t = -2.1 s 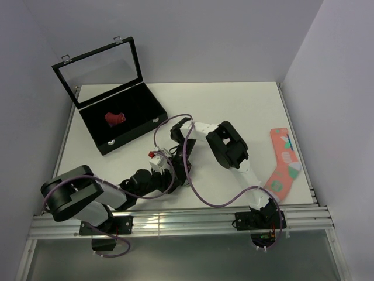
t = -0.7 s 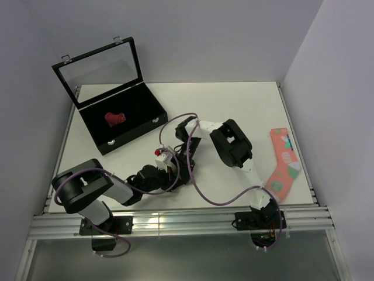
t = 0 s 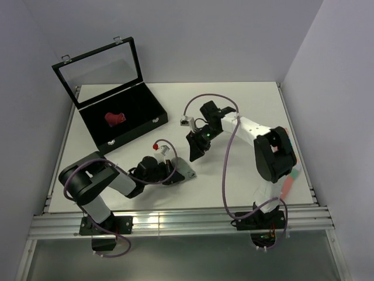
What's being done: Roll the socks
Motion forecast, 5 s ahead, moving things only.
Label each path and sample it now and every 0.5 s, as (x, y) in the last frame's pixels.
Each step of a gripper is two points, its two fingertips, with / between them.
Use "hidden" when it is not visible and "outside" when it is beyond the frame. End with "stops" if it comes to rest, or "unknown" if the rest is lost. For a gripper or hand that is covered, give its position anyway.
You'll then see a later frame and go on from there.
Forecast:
grey sock: (184, 170) (187, 173) (185, 175) (184, 176) (183, 177) (182, 178) (186, 182) (190, 182) (194, 180) hidden hidden
robot's left gripper: (183, 177)/(183, 177) (187, 181)/(187, 181) (186, 189)/(186, 189) (185, 191)/(185, 191) (184, 191)/(184, 191) (183, 190)/(183, 189) (181, 180)/(182, 179) (174, 175)/(175, 175) (177, 180)/(183, 183) (192, 176)/(199, 183) (192, 181)/(198, 187)
robot's right gripper: (190, 161)/(192, 157) (199, 179)/(198, 169) (196, 190)/(194, 181) (193, 196)/(190, 188) (191, 196)/(189, 190) (189, 195)/(189, 194) (193, 193)/(192, 192) (196, 190)/(196, 189) (199, 186)/(199, 186) stops

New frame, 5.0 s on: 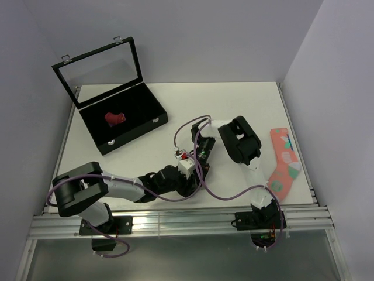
robot's left gripper: (193, 181)/(199, 187) (197, 184)/(199, 186) (204, 187)/(204, 187) (204, 188)/(204, 188) (208, 190)/(208, 190) (209, 190)/(209, 190) (209, 191)/(209, 191) (209, 191)/(209, 191) (208, 191)/(208, 191) (206, 191)/(206, 191) (205, 185)/(205, 185)
robot's right gripper: (199, 186)/(199, 186) (201, 185)/(201, 185) (203, 181)/(205, 177) (209, 162)/(215, 154) (220, 165)/(225, 155) (222, 175)/(223, 163) (221, 200)/(218, 189) (217, 198)/(213, 187) (214, 197)/(212, 189) (212, 193)/(212, 191) (213, 185)/(212, 184)

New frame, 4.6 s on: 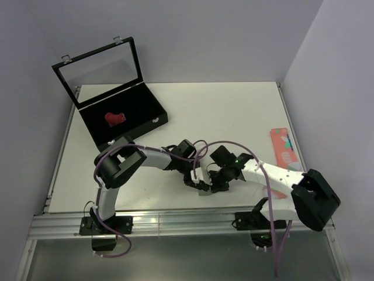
grey sock: (206, 186) (205, 181) (205, 179) (205, 178) (205, 177) (206, 177) (207, 177) (208, 178) (212, 179) (214, 180) (214, 182)
robot's left gripper: (206, 190)/(206, 190) (205, 184)/(205, 184) (205, 183)/(206, 182) (198, 177)/(203, 177) (202, 176)/(208, 180) (203, 176)/(208, 180) (208, 179)/(208, 179) (211, 178)/(211, 178) (214, 178)/(214, 178) (214, 180)/(214, 180) (213, 182)/(213, 182)
robot's right gripper: (213, 191)/(212, 189) (212, 184)/(212, 183) (211, 182)/(212, 182) (210, 181)/(211, 180) (211, 181)/(211, 180) (211, 181)/(211, 180) (211, 180)/(212, 180) (211, 178)/(216, 175) (212, 168)/(218, 163) (223, 149)/(231, 145) (227, 159)/(232, 152)

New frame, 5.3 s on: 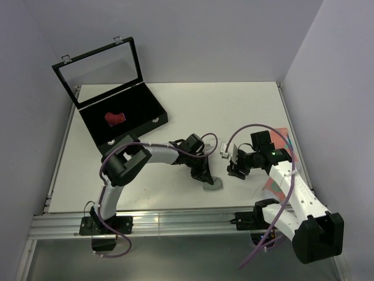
grey sock: (213, 184) (208, 184) (207, 184) hidden (207, 183) (206, 182) (206, 179) stops
robot's left gripper: (212, 185)/(212, 185) (208, 186)/(208, 186) (208, 186)/(208, 186) (208, 186)/(208, 186) (207, 186)/(207, 186) (208, 181)/(208, 181) (206, 178)/(208, 177) (191, 172)/(195, 170) (197, 184)/(202, 181) (208, 188)/(212, 183) (206, 187)/(209, 182)
robot's right gripper: (228, 174)/(230, 162) (221, 194)/(219, 181) (216, 195)/(213, 185) (213, 192)/(211, 183) (212, 189)/(211, 186) (213, 185)/(213, 182) stops

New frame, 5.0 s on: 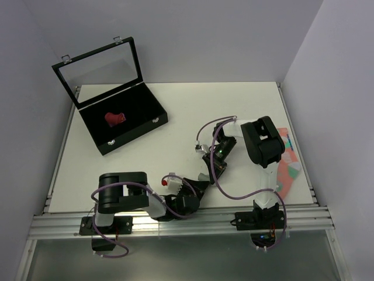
grey sock: (206, 178) (206, 177) (207, 177) (206, 176) (204, 176) (203, 175) (202, 174) (202, 173) (199, 171) (196, 169) (192, 170)
robot's left gripper: (206, 187)/(208, 182) (206, 182)/(208, 177) (208, 181)/(210, 176) (208, 179)/(209, 174) (206, 179)/(207, 173) (205, 176)/(206, 172) (203, 175)/(204, 169) (202, 174)/(204, 168) (199, 172)/(200, 166) (196, 171)/(197, 164) (193, 171)/(193, 164)
robot's right gripper: (211, 183)/(212, 183) (212, 183)/(213, 182) (213, 181)/(213, 181) (211, 179)/(212, 178) (209, 179)/(209, 178) (208, 178)/(208, 177) (206, 176)/(206, 174) (205, 175)/(206, 173) (202, 173)/(203, 172) (199, 171)/(199, 170) (195, 172)/(195, 171)

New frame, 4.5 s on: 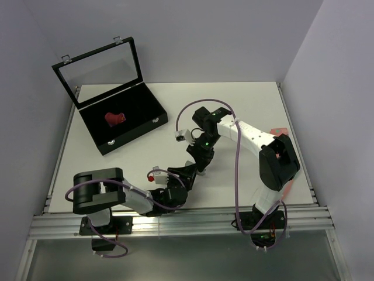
grey sock: (196, 169) (192, 170) (190, 171) (189, 172) (189, 172) (187, 173) (163, 132) (143, 100) (137, 97) (136, 103) (136, 108)
robot's left gripper: (196, 171)/(196, 164) (192, 171)/(192, 164) (190, 171)/(190, 165) (190, 170)/(189, 164) (190, 166)/(190, 163) (188, 167)/(189, 165) (171, 143)/(172, 140) (140, 90)/(142, 87) (136, 92)/(138, 90) (136, 102)/(139, 100) (136, 108)/(138, 106)
robot's right gripper: (198, 171)/(199, 170) (194, 173)/(195, 171) (192, 175)/(192, 174) (191, 176)/(191, 175) (191, 176)/(191, 175) (188, 173)/(191, 166) (203, 146)/(209, 138) (221, 128)/(229, 120) (225, 123)/(234, 114) (222, 122)/(230, 114) (221, 126)/(228, 119)

